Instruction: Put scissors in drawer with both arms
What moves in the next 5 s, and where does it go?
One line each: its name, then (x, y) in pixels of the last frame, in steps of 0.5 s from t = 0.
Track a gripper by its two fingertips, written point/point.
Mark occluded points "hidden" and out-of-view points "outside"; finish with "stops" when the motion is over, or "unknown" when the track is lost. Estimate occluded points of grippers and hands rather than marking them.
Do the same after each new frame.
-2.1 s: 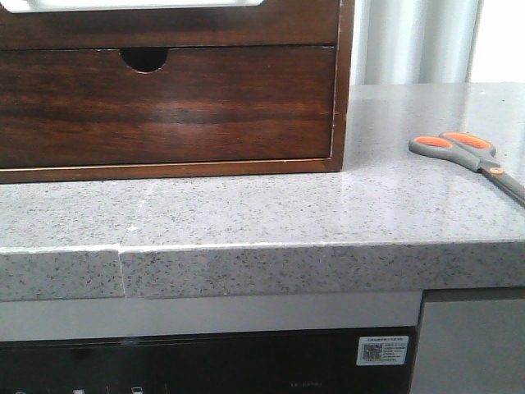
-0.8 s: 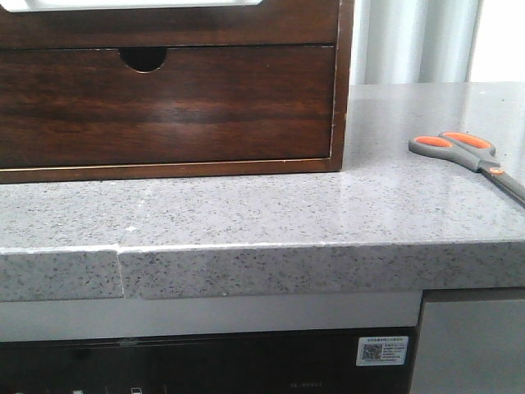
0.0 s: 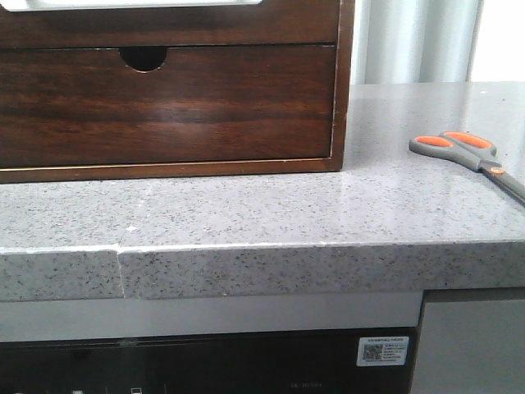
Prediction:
wooden drawer with white handle: (167, 23) (167, 23) (167, 23) (167, 23) (167, 23) (167, 23) (167, 23) (171, 24) (176, 24) (180, 25) (184, 30)
left gripper: outside outside outside outside (44, 10)/(36, 0) (55, 8)/(48, 0) (65, 7)/(60, 0) (59, 8)/(56, 0) outside outside outside

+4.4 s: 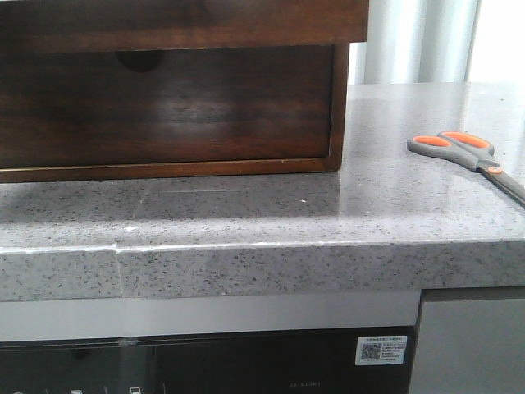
wooden drawer with white handle: (179, 25) (183, 29) (187, 33) (191, 37) stops
right gripper: outside outside outside outside outside outside outside (461, 133)/(509, 128) (466, 154)/(514, 148) (461, 174)/(504, 170) (469, 175)/(499, 171)

